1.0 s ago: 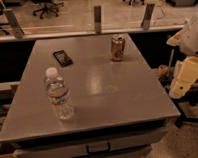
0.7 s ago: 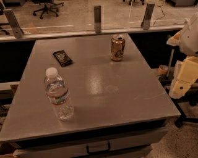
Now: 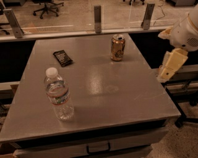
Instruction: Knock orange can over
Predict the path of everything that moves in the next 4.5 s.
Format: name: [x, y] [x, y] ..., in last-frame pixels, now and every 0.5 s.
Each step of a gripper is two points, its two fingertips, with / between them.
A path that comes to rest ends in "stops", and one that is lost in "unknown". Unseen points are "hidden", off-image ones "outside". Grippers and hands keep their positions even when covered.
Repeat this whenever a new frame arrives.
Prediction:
orange can: [118, 48] [118, 48] [118, 48] [118, 48] [114, 49] [105, 53] [92, 62] [83, 71] [80, 80] [80, 80]
robot gripper: [160, 80]/[159, 36] [146, 69]/[149, 32] [132, 62]/[138, 34] [124, 62]/[131, 39] [116, 62]/[120, 41] [108, 60]/[109, 39] [105, 55]/[103, 32] [108, 50]/[106, 23] [123, 43]/[127, 10] [132, 39]/[138, 0]

